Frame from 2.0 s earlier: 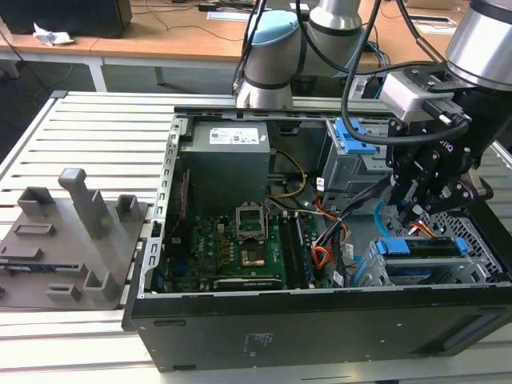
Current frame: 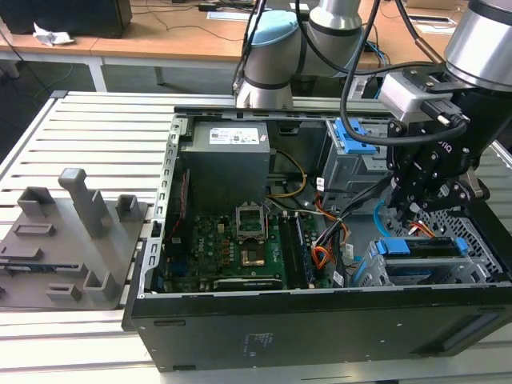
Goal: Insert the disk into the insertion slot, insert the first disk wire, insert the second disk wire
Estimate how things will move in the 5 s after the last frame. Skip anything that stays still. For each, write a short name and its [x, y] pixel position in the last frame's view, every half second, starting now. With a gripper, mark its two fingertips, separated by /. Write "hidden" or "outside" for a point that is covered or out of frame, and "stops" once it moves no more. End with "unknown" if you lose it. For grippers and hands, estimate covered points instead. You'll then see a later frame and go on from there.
blue SATA cable: [379, 226] [378, 226] [378, 226] [378, 226] [380, 229] [381, 230] [382, 231] [383, 230] [386, 229] [388, 228] [391, 228]
gripper: [395, 206]/[404, 218] [393, 209]/[403, 221] [396, 212]/[400, 218] [396, 213]/[400, 217] [403, 227]/[406, 231] [407, 236]/[411, 240] [407, 236]/[411, 240] [407, 236]/[410, 240] [406, 235]/[408, 240] [409, 234]/[411, 238] [413, 232]/[415, 237]

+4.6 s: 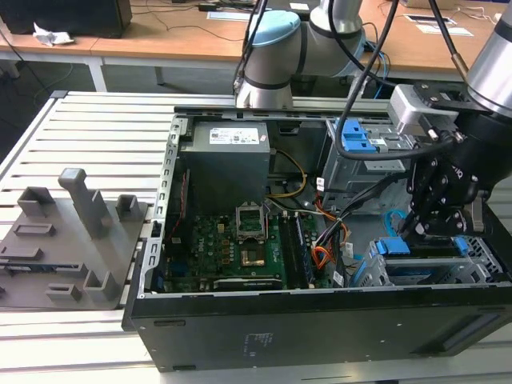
gripper: [409, 233]/[411, 238] [415, 232]/[416, 237] [421, 232]/[423, 236] [423, 233]/[425, 237] [422, 234]/[424, 238] [422, 235]/[423, 240] [422, 235]/[424, 239] [424, 233]/[426, 238] [424, 235]/[426, 240] stops

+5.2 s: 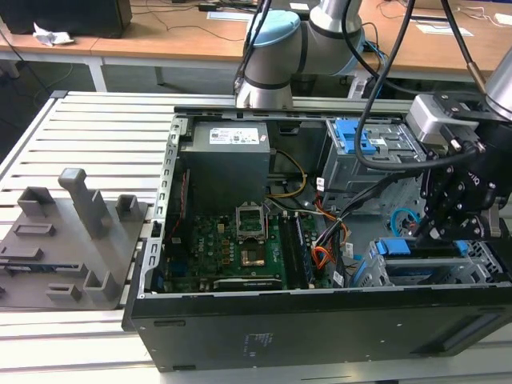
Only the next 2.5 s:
gripper: [423, 238]/[425, 242] [425, 231]/[429, 240] [431, 221]/[435, 228] [435, 221]/[435, 221] stops

